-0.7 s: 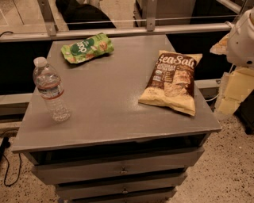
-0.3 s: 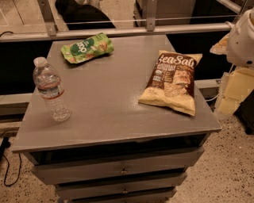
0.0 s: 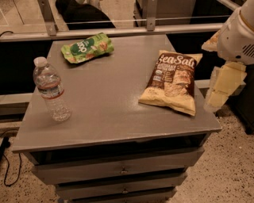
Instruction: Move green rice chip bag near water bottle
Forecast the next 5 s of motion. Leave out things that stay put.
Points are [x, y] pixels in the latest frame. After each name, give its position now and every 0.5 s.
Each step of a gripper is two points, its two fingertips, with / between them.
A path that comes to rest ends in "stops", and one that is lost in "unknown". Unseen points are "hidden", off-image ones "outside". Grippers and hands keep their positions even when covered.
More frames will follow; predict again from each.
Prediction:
green rice chip bag: [87, 48] [87, 48] [87, 48] [87, 48] [87, 48] [87, 48] [87, 48] [87, 48] [87, 48] [88, 47] [93, 45]
robot gripper with yellow fingers: [210, 109]/[203, 48] [169, 84]/[168, 31] [129, 59]/[135, 16] [126, 59]/[135, 17] [118, 56]/[133, 20] [105, 53]/[125, 23] [94, 52]/[116, 26] [87, 53]/[109, 30] [89, 54]/[106, 35] [94, 50]/[98, 41] [100, 42]/[102, 37]

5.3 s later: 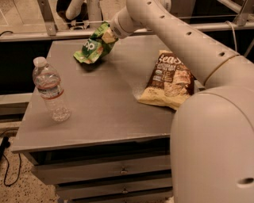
green rice chip bag: [96, 44] [93, 51] [92, 60] [93, 65] [93, 69] [91, 73] [89, 77] [89, 78] stops
robot gripper with yellow fingers: [102, 40]/[104, 36] [99, 46]/[101, 42] [99, 55]/[101, 50] [102, 60]/[104, 56] [104, 65]/[106, 60] [103, 69]/[105, 64] [102, 73]/[103, 68] [100, 78]/[106, 65] [97, 88]/[117, 53] [114, 85]/[136, 46] [130, 81]/[154, 40]

